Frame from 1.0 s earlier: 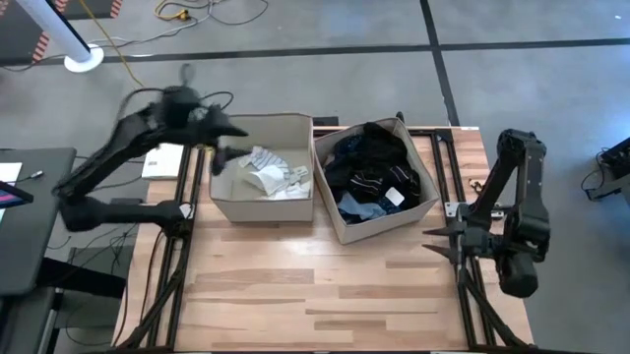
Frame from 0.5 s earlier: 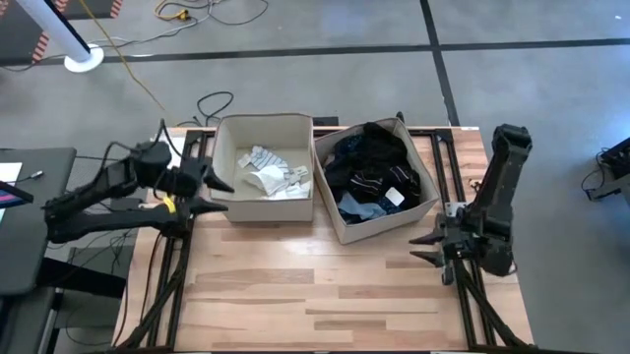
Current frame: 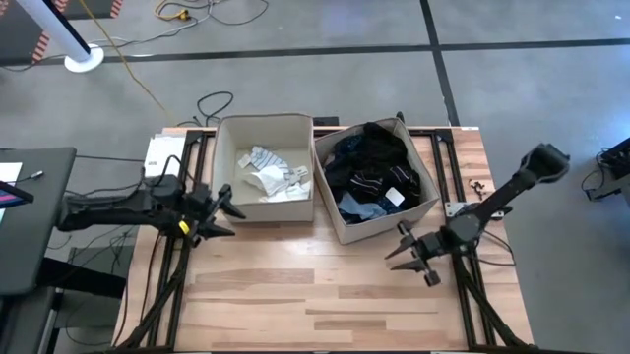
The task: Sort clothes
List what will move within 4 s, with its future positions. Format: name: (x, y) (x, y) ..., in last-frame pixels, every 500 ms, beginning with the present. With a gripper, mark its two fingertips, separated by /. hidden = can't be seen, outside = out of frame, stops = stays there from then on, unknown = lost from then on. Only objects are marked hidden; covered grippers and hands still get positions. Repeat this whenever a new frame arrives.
robot's left gripper: (246, 220)/(236, 235) (225, 243)/(207, 257) (227, 276)/(208, 287) (235, 276)/(221, 286) (234, 277)/(224, 286) stops
robot's right gripper: (391, 270)/(386, 259) (390, 256)/(384, 245) (392, 292)/(384, 283) (377, 275)/(373, 268) (367, 258)/(364, 252) stops

